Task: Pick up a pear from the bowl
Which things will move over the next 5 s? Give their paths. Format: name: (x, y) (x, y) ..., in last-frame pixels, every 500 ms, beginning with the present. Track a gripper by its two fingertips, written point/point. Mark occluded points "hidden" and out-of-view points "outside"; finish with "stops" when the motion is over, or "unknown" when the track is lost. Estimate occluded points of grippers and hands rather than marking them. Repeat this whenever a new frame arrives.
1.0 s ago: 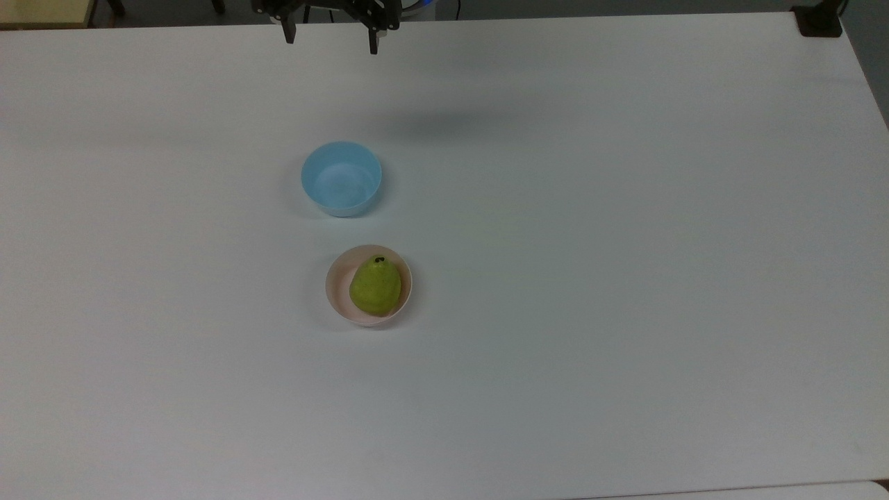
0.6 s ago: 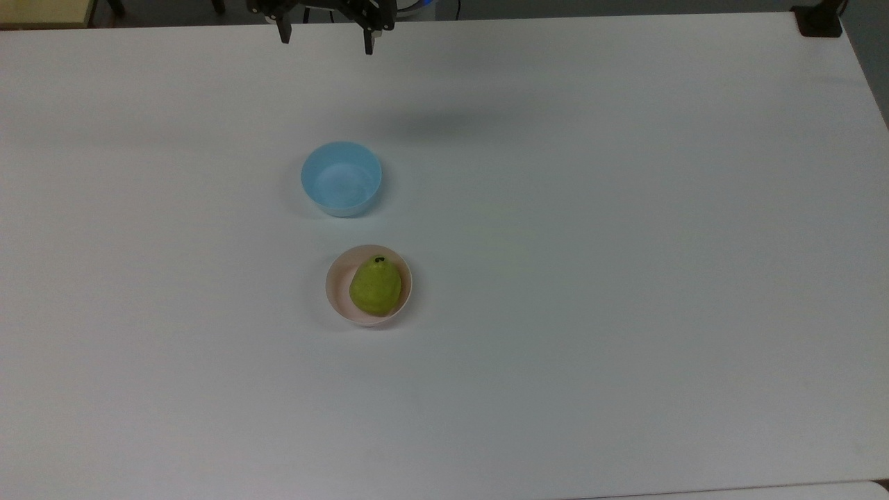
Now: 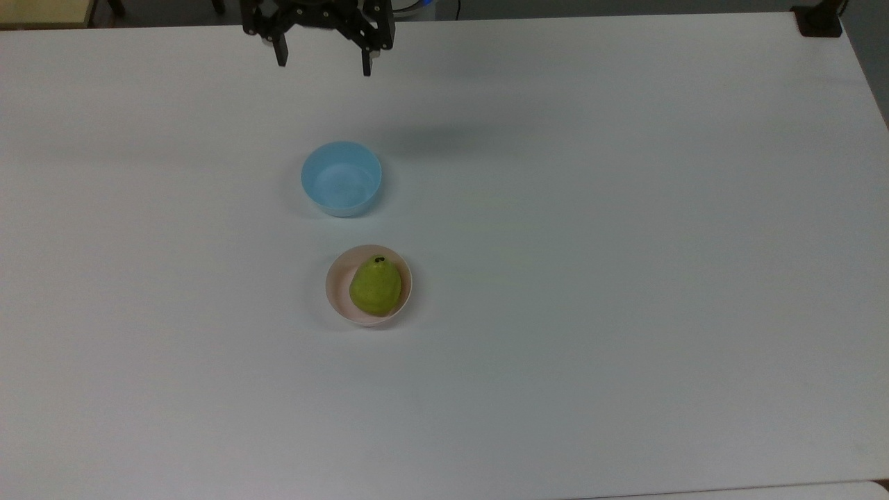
green pear: (375, 286) (375, 286) (375, 286) (375, 286) (375, 286) (375, 287) (372, 287) (354, 266) (282, 260) (241, 279) (225, 298)
gripper: (286, 64)/(363, 72) (291, 160)/(365, 165) (310, 228)/(380, 231) (340, 260)/(403, 261) (351, 281)/(403, 281) (353, 290)/(398, 290) (353, 291)/(396, 291) (331, 268)/(378, 269) (254, 255)/(301, 262) (216, 278)/(262, 286) (201, 301)/(245, 309)

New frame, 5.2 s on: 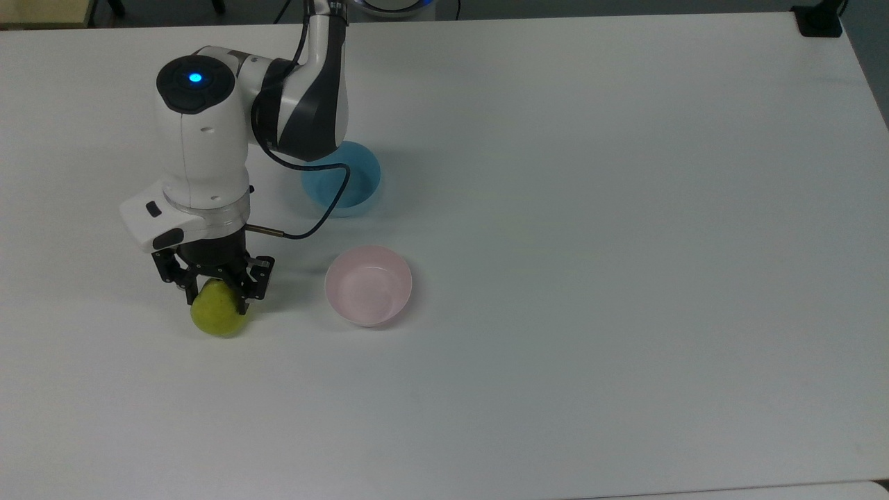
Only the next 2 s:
gripper: (196, 304)/(241, 313) (174, 293)/(242, 307) (223, 239)/(296, 249) (305, 148)/(382, 157) (313, 57)/(392, 68)

